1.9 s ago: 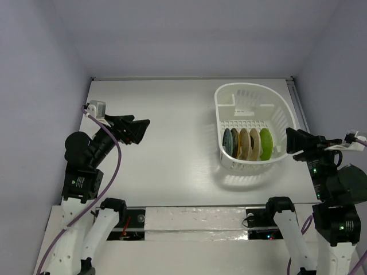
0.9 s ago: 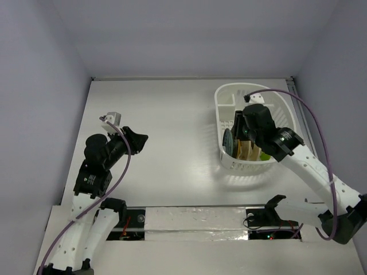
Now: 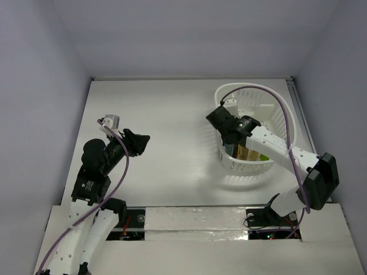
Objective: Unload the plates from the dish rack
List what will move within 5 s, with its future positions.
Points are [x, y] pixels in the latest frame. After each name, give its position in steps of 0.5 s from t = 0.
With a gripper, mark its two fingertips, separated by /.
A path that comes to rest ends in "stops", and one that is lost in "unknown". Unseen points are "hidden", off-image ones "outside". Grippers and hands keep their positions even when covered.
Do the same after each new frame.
blue patterned plate: [228, 143] [228, 143] [228, 142] [227, 135] [217, 119] [166, 117] [160, 135] [158, 146] stops
left gripper: [150, 136]/[150, 137] [149, 136]/[150, 138] [149, 136]/[150, 138] [149, 136]/[150, 138] [148, 136]/[148, 138] [140, 135]/[141, 136] stops
right gripper: [225, 144]/[233, 143] [225, 143]/[232, 142] [226, 140]/[230, 140] [225, 132]/[229, 132] [221, 121]/[224, 118] [178, 116]/[179, 113] [171, 134]/[172, 130] [169, 147]/[169, 143] [182, 141]/[182, 132] [239, 141]/[245, 138] [240, 142]/[248, 140]

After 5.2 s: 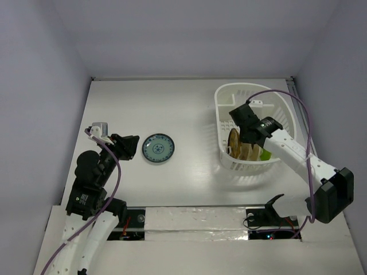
cream plate with small flowers: [244, 144] [244, 144] [244, 143] [244, 140] [240, 125] [197, 115] [158, 141] [157, 147] stops
right gripper: [241, 142]/[249, 141] [240, 143]/[248, 142] [240, 140]/[247, 140] [241, 136]/[245, 136] [240, 124]/[243, 123] [210, 119]/[212, 115] [169, 140]/[169, 136] [169, 147]/[170, 142] [177, 148]/[179, 138] [222, 136]/[231, 133] [228, 145]/[237, 144]

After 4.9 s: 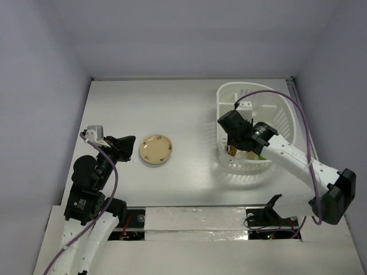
yellow plate with brown rim: [233, 142] [234, 142] [236, 142] [236, 138] hidden [170, 130] [161, 140] [154, 148] stops
right gripper: [228, 145]/[237, 144] [229, 146]/[237, 145] [233, 143]/[237, 142] [235, 136]/[239, 135] [232, 125]/[235, 123] [182, 131]/[183, 127] [172, 140]/[174, 136] [164, 148]/[166, 144] [207, 143]/[212, 140] [250, 138]/[259, 137] [261, 137]/[271, 136]

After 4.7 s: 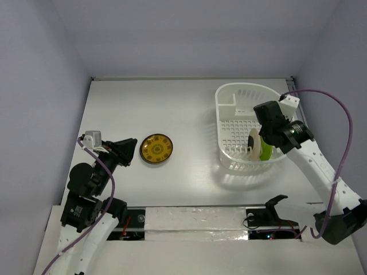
lime green plate: [265, 144] [265, 144] [265, 143] [265, 135] [255, 118] [234, 102] [173, 123] [155, 144] [154, 148] stops
cream plate with dark patch: [254, 144] [254, 144] [253, 142] [244, 129] [241, 126] [239, 123] stops
white plastic dish rack: [255, 126] [255, 126] [255, 125] [257, 117] [254, 117] stops
right gripper: [260, 136]/[271, 135] [261, 137]/[271, 137] [262, 137]/[272, 137] [265, 132]/[269, 132] [259, 122]/[263, 120] [244, 111]/[246, 108] [185, 124]/[186, 120] [164, 143]/[166, 134] [196, 127]/[195, 116] [244, 114]/[238, 107] [258, 122]/[247, 114]

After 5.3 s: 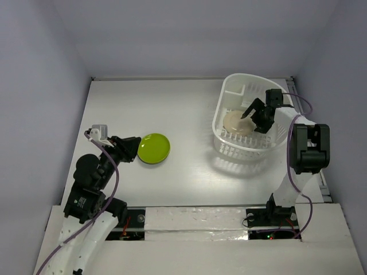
cream plate with dark patch: [239, 123] [239, 123] [239, 123] [235, 120] [233, 119] [235, 119] [235, 119] [234, 123] [227, 120] [221, 117] [223, 115]
white plastic dish rack: [252, 116] [252, 116] [252, 116] [248, 115] [248, 114] [247, 113] [247, 113] [245, 118] [242, 117] [237, 116] [240, 120]
left gripper: [140, 137]/[141, 139] [164, 129]/[165, 131] [187, 96]/[200, 113] [202, 94]/[210, 112] [209, 96]/[216, 115] [210, 98]/[217, 116] [207, 107]/[212, 119] [205, 114]/[210, 122] [203, 116]/[207, 121] [201, 119]/[203, 122] [202, 123]/[204, 126]
right gripper: [255, 131]/[241, 118] [254, 136]/[240, 123] [254, 134]/[241, 121] [246, 130]/[237, 118] [245, 127]/[237, 115] [249, 107]/[241, 96] [254, 127]/[244, 116] [252, 132]/[241, 120] [241, 131]/[232, 120] [232, 127]/[225, 117] [235, 117]/[228, 107]

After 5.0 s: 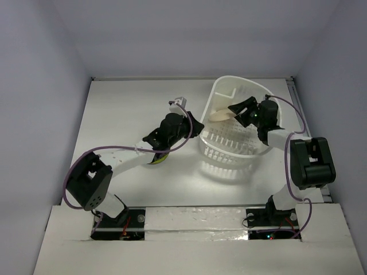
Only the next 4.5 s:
cream plate with dark patch: [223, 115] [225, 117] [233, 102] [235, 84] hidden [149, 135] [152, 147] stops
left gripper: [202, 123]/[204, 126] [204, 124]/[207, 127] [189, 101]/[205, 112] [163, 93]/[179, 99] [103, 121]/[106, 123] [108, 132]/[110, 134] [103, 131]/[105, 133] [108, 129]/[111, 130] [125, 125]/[127, 126] [134, 122]/[136, 124]
right gripper: [235, 117]/[228, 107] [231, 113]/[226, 109] [233, 97]/[230, 95] [219, 92]/[217, 89] [150, 136]/[153, 133] [144, 143]/[148, 139] [141, 153]/[150, 144] [141, 152]/[160, 127] [187, 155]/[186, 135] [250, 133]/[250, 125]

